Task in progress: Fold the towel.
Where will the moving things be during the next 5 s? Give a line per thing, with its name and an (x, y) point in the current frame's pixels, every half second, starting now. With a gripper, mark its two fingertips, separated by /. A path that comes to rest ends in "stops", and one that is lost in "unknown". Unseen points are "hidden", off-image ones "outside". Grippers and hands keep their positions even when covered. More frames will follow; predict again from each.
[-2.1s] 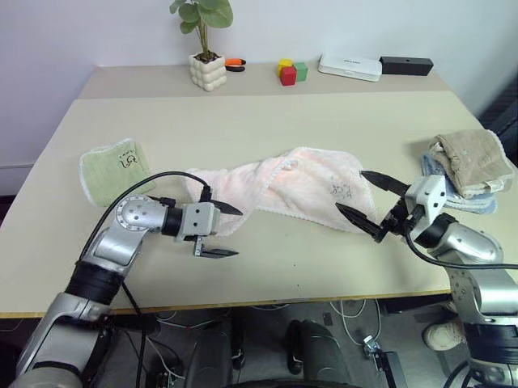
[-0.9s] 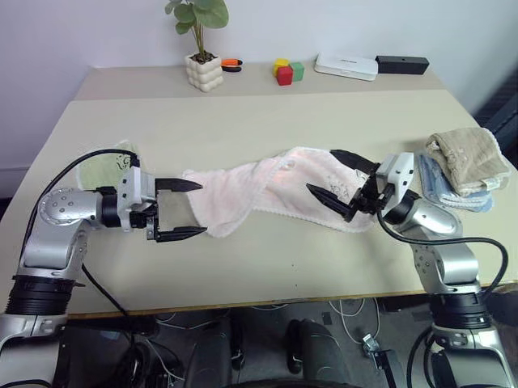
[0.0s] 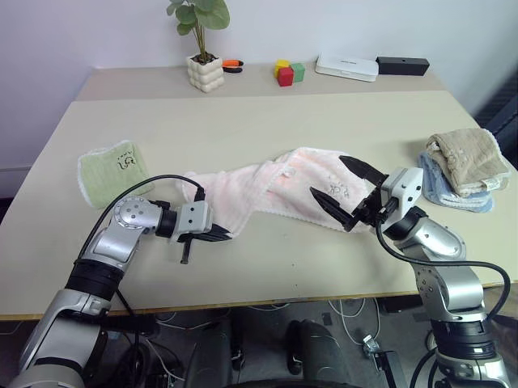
pink towel: (285, 191) (275, 198) (264, 208) (257, 212) (253, 213) (255, 162) (257, 110) (255, 146) (260, 175) (264, 177) (262, 186)
left gripper: (230, 232)/(232, 238) (210, 241)/(214, 247) (186, 256)/(192, 263) (182, 263)/(188, 270) (181, 264)/(187, 271) (170, 151)/(175, 156) (159, 52)/(162, 54) (165, 126)/(169, 130) (171, 163)/(175, 169) (171, 165)/(175, 171) (163, 184)/(167, 189)
right gripper: (338, 157)/(310, 188) (333, 152)/(316, 169) (326, 146)/(324, 146) (321, 156)/(319, 157) (321, 160)/(318, 161) (342, 109)/(340, 111) (364, 65)/(361, 67) (355, 135)/(350, 141) (343, 176)/(338, 198) (337, 188)/(335, 213) (349, 203)/(351, 211)

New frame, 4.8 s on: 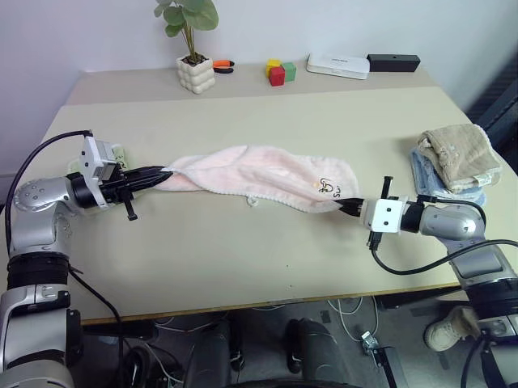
pink towel: (264, 176) (259, 200) (261, 224) (261, 226) (260, 209) (259, 197) (258, 199) (259, 199) (260, 199) (264, 200) (269, 202)
left gripper: (169, 167)/(173, 172) (154, 209)/(158, 214) (152, 246)/(156, 251) (153, 249)/(157, 255) (167, 179)/(172, 183) (167, 173)/(172, 176) (170, 172)/(184, 182) (159, 137)/(180, 150) (182, 161)/(199, 175) (187, 165)/(205, 179) (194, 167)/(210, 180)
right gripper: (334, 200)/(338, 209) (370, 208)/(370, 215) (382, 247)/(382, 254) (375, 254)/(377, 260) (363, 188)/(361, 195) (363, 167)/(360, 171) (356, 169)/(347, 187) (376, 153)/(360, 179) (355, 200)/(347, 232) (361, 202)/(361, 219) (363, 202)/(368, 210)

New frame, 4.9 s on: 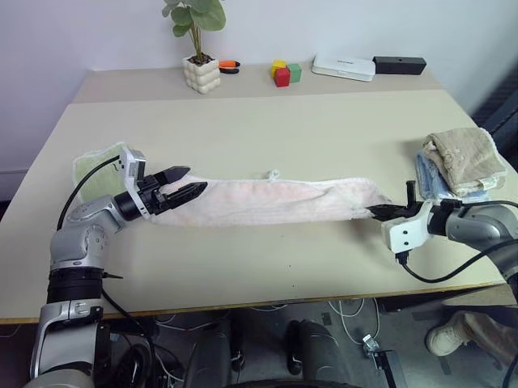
pink towel: (268, 201) (271, 203) (275, 204) (275, 205) (273, 205) (270, 206) (270, 206) (271, 205) (282, 202) (284, 201) (262, 203)
left gripper: (191, 168)/(208, 183) (205, 161)/(217, 169) (219, 153)/(226, 155) (226, 157)/(232, 159) (213, 159)/(227, 165) (200, 160)/(221, 172) (215, 163)/(227, 186) (214, 167)/(222, 196) (201, 172)/(209, 202) (197, 171)/(205, 201) (194, 169)/(204, 199)
right gripper: (366, 208)/(372, 217) (351, 179)/(353, 185) (335, 150)/(334, 153) (338, 152)/(335, 153) (364, 163)/(362, 161) (389, 175)/(389, 170) (386, 214)/(382, 197) (381, 228)/(375, 210) (385, 208)/(384, 200) (360, 201)/(358, 199) (293, 210)/(289, 216)

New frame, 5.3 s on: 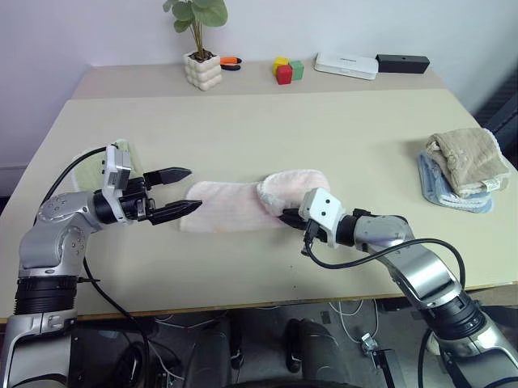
pink towel: (261, 204) (261, 204) (260, 204) (258, 205) (261, 204) (262, 204) (265, 204) (273, 202) (289, 199) (313, 193) (308, 198)
left gripper: (192, 171)/(202, 201) (192, 168)/(203, 199) (202, 169)/(214, 194) (193, 181)/(206, 183) (185, 210)/(190, 198) (178, 241)/(180, 217) (186, 232)/(189, 211) (200, 210)/(203, 202) (242, 188)/(245, 184) (347, 191)/(350, 188) (339, 188)/(349, 197)
right gripper: (282, 211)/(278, 217) (286, 195)/(275, 233) (298, 164)/(294, 167) (289, 197)/(286, 201) (299, 179)/(288, 201) (309, 159)/(294, 197) (303, 162)/(288, 199) (315, 162)/(298, 197) (362, 160)/(340, 190) (393, 150)/(363, 178) (422, 128)/(384, 152)

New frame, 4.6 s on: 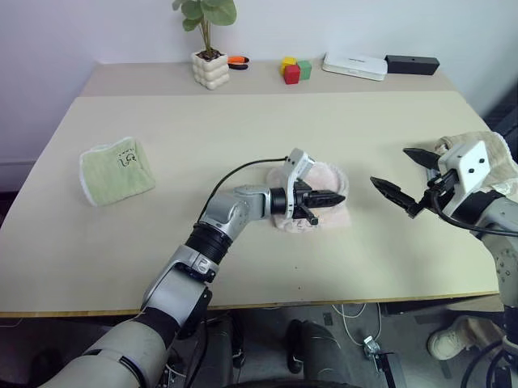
pink towel: (308, 197) (308, 198) (309, 198) (309, 199) (307, 201) (305, 198) (305, 198) (308, 198) (300, 181) (291, 164) (223, 128)
left gripper: (342, 199)/(346, 197) (338, 185)/(350, 196) (325, 165)/(339, 181) (299, 155)/(302, 154) (303, 181)/(310, 181) (289, 154)/(305, 155) (262, 163)/(269, 160) (264, 213)/(279, 201) (264, 191)/(275, 182) (265, 169)/(270, 164) (212, 129)/(214, 124)
right gripper: (402, 150)/(370, 178) (427, 123)/(387, 146) (419, 111)/(383, 126) (332, 153)/(328, 155) (334, 169)/(326, 170) (366, 129)/(341, 135) (368, 154)/(344, 182) (368, 175)/(354, 208) (370, 173)/(353, 205) (371, 170)/(353, 202) (359, 168)/(344, 198)

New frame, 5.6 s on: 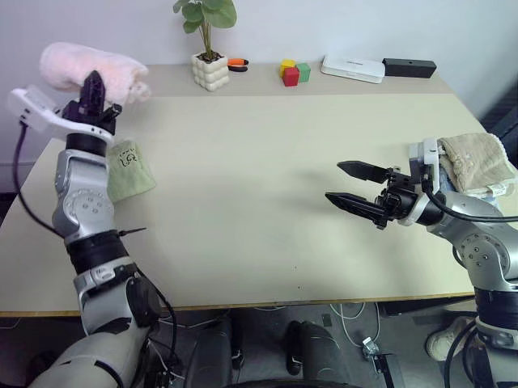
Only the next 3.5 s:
pink towel: (94, 74) (89, 132) (91, 147) (81, 119) (95, 140) (104, 159) stops
left gripper: (96, 78)/(95, 71) (97, 144)/(96, 138) (96, 156)/(95, 150) (83, 117)/(81, 111) (102, 151)/(102, 145) (114, 179)/(125, 167) (140, 182)/(161, 169) (184, 188)/(210, 187)
right gripper: (337, 164)/(325, 194) (333, 161)/(324, 192) (333, 159)/(324, 191) (334, 162)/(325, 192) (335, 161)/(323, 191) (333, 158)/(322, 189) stops

